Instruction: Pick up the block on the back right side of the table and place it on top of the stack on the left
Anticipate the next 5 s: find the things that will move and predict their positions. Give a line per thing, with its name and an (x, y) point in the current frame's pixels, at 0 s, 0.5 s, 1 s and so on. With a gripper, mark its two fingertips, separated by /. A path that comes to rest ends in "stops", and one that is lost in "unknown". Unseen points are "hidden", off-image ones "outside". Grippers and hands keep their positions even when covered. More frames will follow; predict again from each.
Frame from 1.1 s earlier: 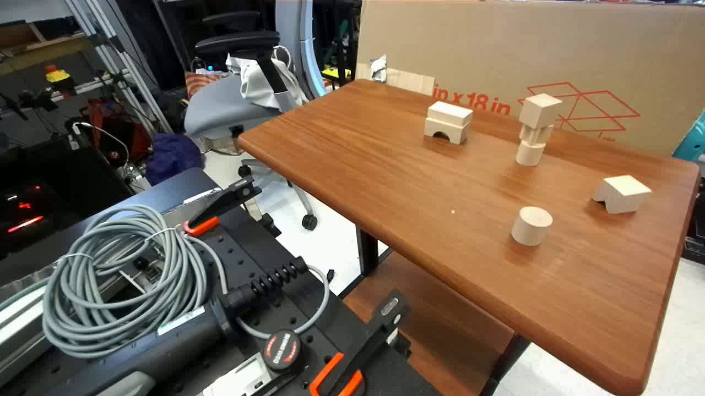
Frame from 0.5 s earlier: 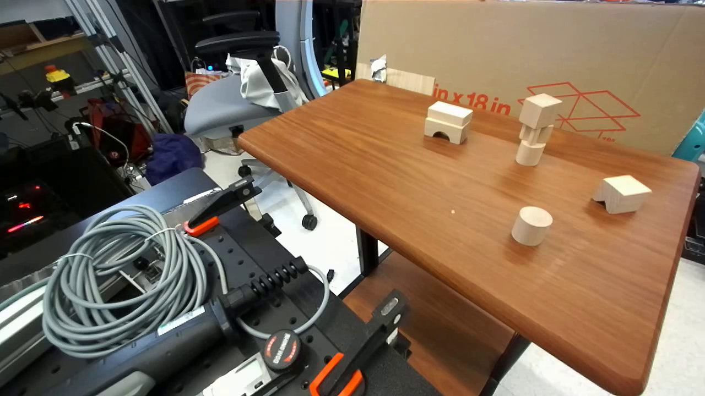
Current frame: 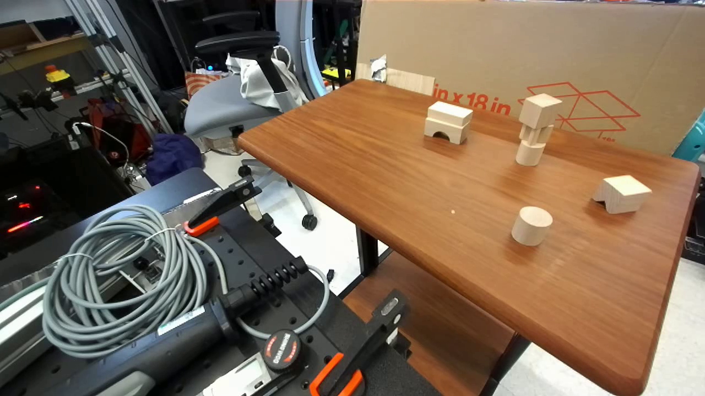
gripper: outside outside outside outside outside outside outside outside/(690, 43) outside/(675, 122) outside/(638, 150) (693, 211)/(599, 170)

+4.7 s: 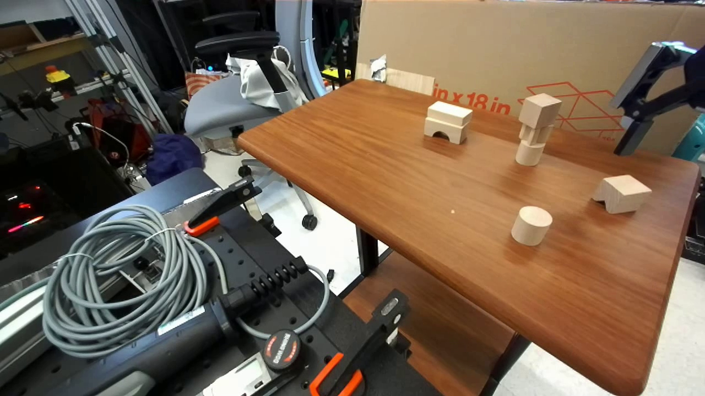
notched wooden block: (622, 194) (622, 194) (649, 195) (663, 101) (598, 72) (513, 64) (461, 66) (459, 84) (459, 92) (455, 96) (454, 99)
gripper: outside/(622, 160) (662, 219)/(590, 186) (652, 220)/(621, 205) (688, 129)/(650, 118) (585, 45)/(557, 40) (496, 54)/(476, 49) (466, 83)/(447, 78) (466, 101)/(448, 97) (469, 105)/(451, 101) (464, 108)/(446, 104) (461, 111)/(443, 107)

